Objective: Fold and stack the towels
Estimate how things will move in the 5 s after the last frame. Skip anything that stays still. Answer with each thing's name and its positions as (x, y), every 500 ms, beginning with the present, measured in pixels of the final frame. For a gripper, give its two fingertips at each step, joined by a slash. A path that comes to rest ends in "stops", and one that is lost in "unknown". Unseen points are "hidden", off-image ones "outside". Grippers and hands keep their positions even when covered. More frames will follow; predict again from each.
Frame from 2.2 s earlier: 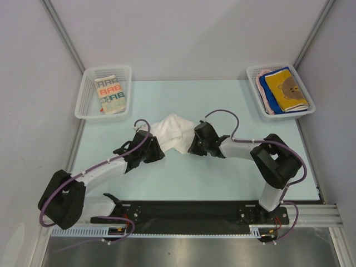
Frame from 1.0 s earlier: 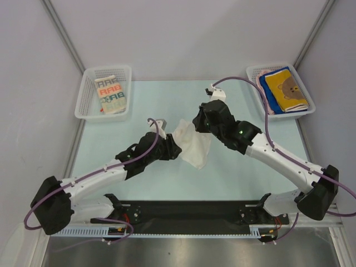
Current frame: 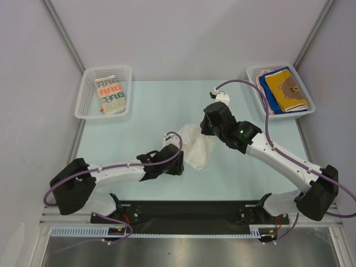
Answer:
white towel: (194, 146) (194, 146) (194, 145) (193, 145) (192, 143) (195, 124) (193, 100) (188, 76) (186, 61) (189, 58) (190, 63)
robot's left gripper: (176, 166)/(183, 168) (174, 165)/(184, 167) (173, 160)/(180, 161) (175, 159)/(175, 159) (169, 141)/(169, 141) (162, 99)/(162, 99) (162, 40)/(162, 40) (153, 13)/(153, 13) outside outside outside
robot's right gripper: (202, 124)/(202, 124) (203, 123)/(203, 123) (205, 123)/(205, 123) (207, 123)/(207, 123) (218, 117)/(218, 117) (232, 83)/(232, 83) (226, 39)/(226, 39) (231, 12)/(231, 12) outside outside outside

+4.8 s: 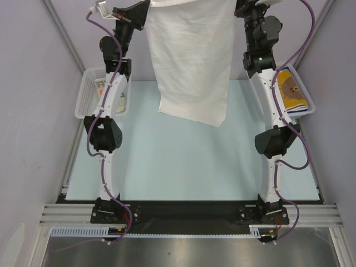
white towel: (192, 60) (190, 74) (191, 113) (189, 136) (189, 145) (190, 149) stops
robot's left gripper: outside (155, 37)/(155, 37) (158, 121)/(158, 121) (152, 162)/(152, 162) (153, 184)/(153, 184) (151, 187)/(151, 187) (147, 188)/(152, 184) (150, 120)/(157, 116) (158, 102)/(165, 98) (158, 103)/(165, 99) (158, 107)/(165, 103)
robot's right gripper: outside (238, 35)/(238, 35) (226, 133)/(226, 133) (222, 173)/(222, 173) (223, 189)/(223, 189) (228, 194)/(228, 194) (226, 193)/(234, 196) (226, 113)/(231, 117) (222, 103)/(228, 108) (220, 103)/(226, 107) (219, 103)/(223, 107)

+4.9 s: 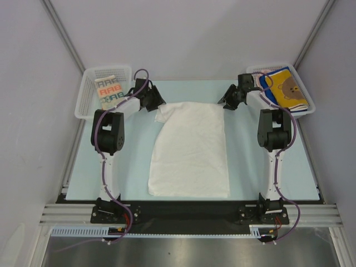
white towel: (190, 151) (190, 151) (190, 150) (191, 142) (191, 144) (191, 148) (190, 152) stops
robot's left gripper: (158, 107)/(165, 103) (161, 105)/(166, 102) (165, 102)/(165, 102) (162, 86)/(162, 86) (163, 87)/(163, 87) (160, 121)/(162, 120) (146, 117)/(152, 113) (154, 120)/(159, 117) (158, 118)/(162, 116) (161, 118)/(161, 118) (161, 117)/(161, 117)
robot's right gripper: (219, 103)/(223, 107) (219, 102)/(222, 104) (220, 102)/(220, 102) (225, 96)/(225, 96) (227, 99)/(227, 99) (224, 127)/(226, 128) (228, 117)/(233, 119) (220, 113)/(226, 114) (221, 114)/(222, 115) (222, 115)/(223, 115) (225, 114)/(230, 116)

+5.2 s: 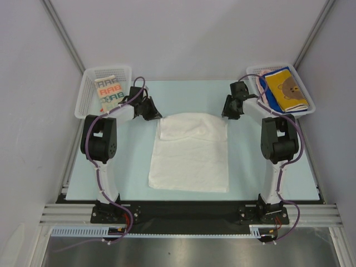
robot's left gripper: (162, 117)/(162, 117) (163, 115)/(163, 115) (161, 106)/(161, 106) (153, 127)/(153, 127) (153, 148)/(153, 148) (154, 146)/(154, 146) (154, 146)/(154, 146) (155, 134)/(155, 134) (157, 123)/(157, 123) (157, 129)/(157, 129) (157, 129)/(157, 129)
robot's right gripper: (223, 116)/(229, 118) (225, 116)/(225, 116) (231, 107)/(231, 107) (231, 133)/(231, 133) (223, 128)/(225, 128) (214, 119)/(218, 120) (213, 124)/(218, 126) (214, 116)/(215, 116) (216, 113)/(217, 114) (215, 120)/(219, 122) (214, 123)/(218, 125)

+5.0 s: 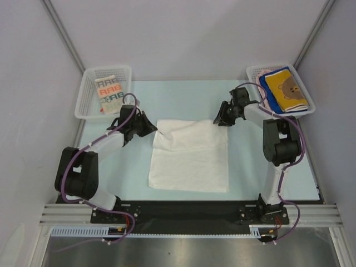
white towel: (190, 155) (190, 155) (190, 155) (190, 155) (191, 139) (191, 129) (190, 123) (191, 124) (192, 124) (192, 133) (192, 140)
robot's left gripper: (157, 129)/(157, 129) (157, 124)/(157, 124) (158, 122)/(158, 122) (160, 120)/(160, 120) (159, 93)/(159, 93) (160, 65)/(160, 65) (159, 55)/(159, 55) (159, 49)/(159, 49) (160, 63)/(160, 63) (157, 93)/(157, 93) (156, 123)/(156, 123)
robot's right gripper: (214, 123)/(218, 125) (210, 119)/(213, 120) (210, 119)/(213, 120) (211, 121)/(211, 121) (223, 96)/(223, 96) (227, 69)/(227, 69) (226, 64)/(226, 64) (229, 50)/(229, 50) (228, 69)/(228, 69) (227, 95)/(227, 95) (226, 123)/(226, 123)

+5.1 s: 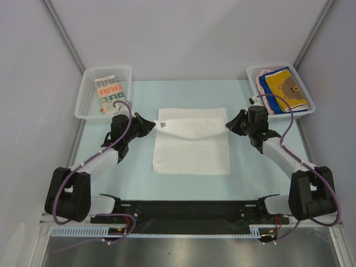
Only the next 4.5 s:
white towel: (192, 141) (192, 142) (192, 143) (192, 144) (192, 145) (192, 146) stops
robot's left gripper: (154, 124)/(154, 124) (151, 132)/(151, 132) (151, 141)/(151, 141) (152, 146)/(152, 146) (152, 154)/(152, 154) (152, 155)/(152, 155) (151, 152)/(151, 152) (151, 149)/(151, 149) (149, 163)/(154, 160) (150, 149)/(155, 147)
robot's right gripper: (227, 125)/(227, 125) (229, 137)/(229, 137) (230, 145)/(230, 145) (230, 148)/(230, 148) (230, 155)/(230, 155) (231, 155)/(231, 155) (232, 155)/(232, 155) (233, 150)/(233, 150) (228, 160)/(235, 164) (230, 158)/(234, 160)

